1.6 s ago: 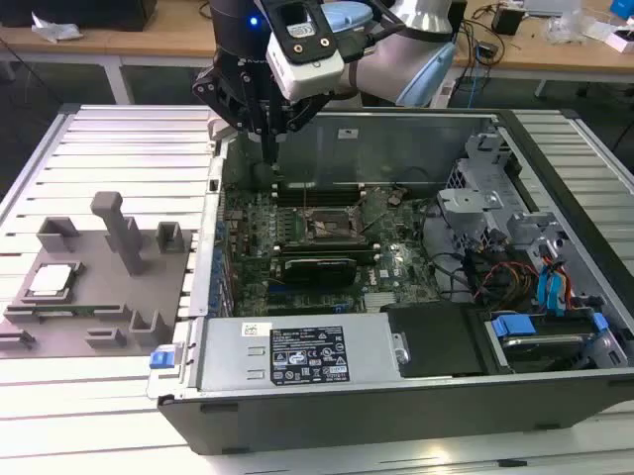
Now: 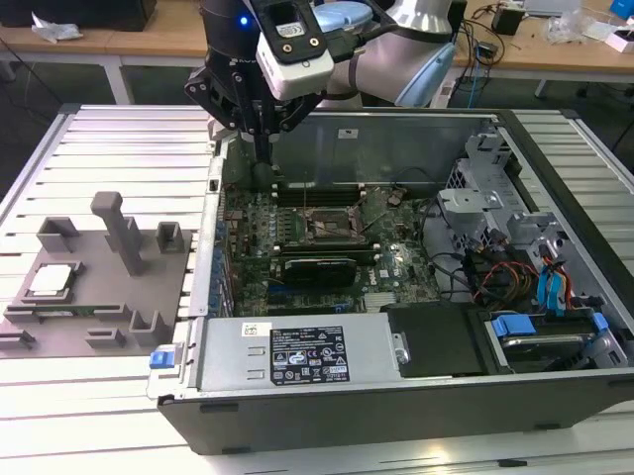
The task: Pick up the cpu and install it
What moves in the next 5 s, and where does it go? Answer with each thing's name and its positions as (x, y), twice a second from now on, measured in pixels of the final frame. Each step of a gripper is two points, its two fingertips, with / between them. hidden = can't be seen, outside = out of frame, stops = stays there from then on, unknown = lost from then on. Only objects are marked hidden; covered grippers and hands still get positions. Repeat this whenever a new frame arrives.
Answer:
gripper: (266, 182)/(265, 182) (264, 182)/(263, 182) (263, 182)/(263, 182) (262, 182)/(262, 182) (260, 182)/(259, 182) (257, 182)/(256, 182) (252, 183)/(252, 183) (249, 183)/(248, 183) (245, 183)/(245, 183) (242, 183)/(241, 183) (238, 183)/(238, 183)

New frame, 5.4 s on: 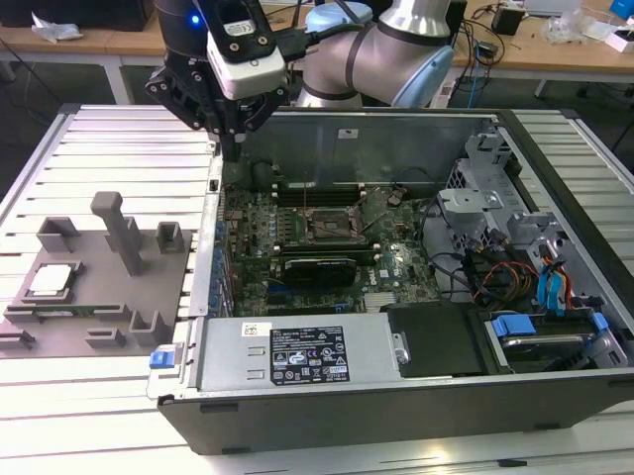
gripper: (235, 183)/(235, 183) (232, 183)/(231, 183) (230, 183)/(230, 183) (227, 183)/(227, 183) (225, 183)/(225, 183) (223, 183)/(222, 183) (218, 184)/(218, 184) (209, 184)/(208, 184) (198, 184)/(197, 184) (183, 185)/(182, 185) (169, 186)/(168, 186)

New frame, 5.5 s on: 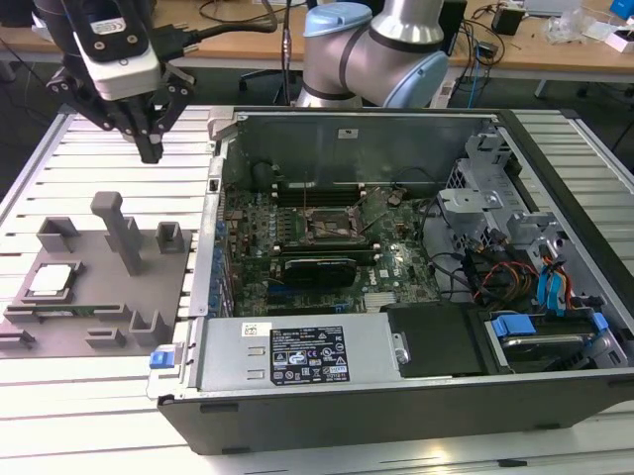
gripper: (159, 186)/(158, 186) (149, 187)/(148, 187) (141, 189)/(140, 189) (133, 191)/(133, 191) (127, 191)/(126, 191) (119, 192)/(119, 192) (111, 193)/(110, 193) (104, 193)/(104, 193) (97, 195)/(96, 195) (87, 201)/(86, 201) (73, 206)/(73, 206)

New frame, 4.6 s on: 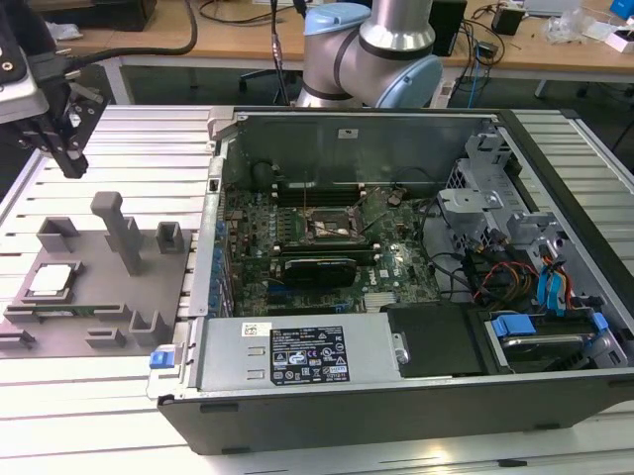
gripper: (85, 202)/(84, 202) (71, 207)/(71, 207) (58, 210)/(57, 210) (43, 215)/(42, 215) (30, 219)/(30, 219) (28, 225)/(27, 225) (30, 233)/(30, 233) (34, 241)/(33, 241) stops

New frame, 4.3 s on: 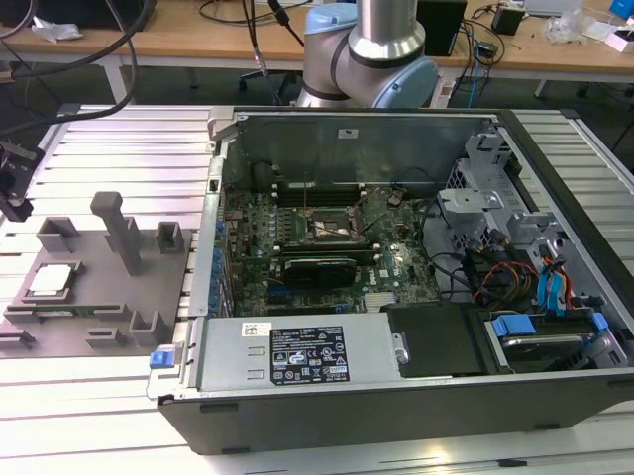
gripper: (34, 242)/(34, 242) (34, 242)/(34, 242) (36, 244)/(35, 244) (36, 245)/(36, 245) (37, 246)/(36, 246) (37, 248)/(36, 248) (37, 249)/(36, 249) (37, 251)/(37, 251) (38, 253)/(38, 253) (40, 256)/(40, 256) (43, 261)/(42, 261)

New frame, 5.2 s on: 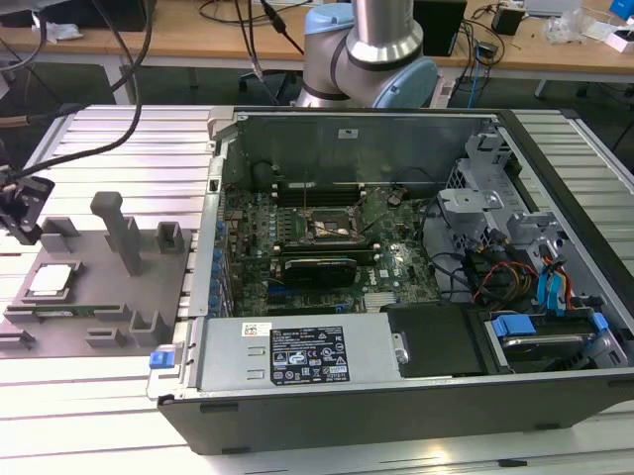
gripper: (44, 263)/(43, 263) (46, 269)/(46, 269) (48, 273)/(48, 273) (50, 278)/(50, 278) (50, 278)/(50, 278) (52, 282)/(52, 282) (55, 287)/(54, 287) (56, 290)/(56, 290) (56, 290)/(56, 290) (61, 290)/(51, 290) (70, 290)/(41, 290)

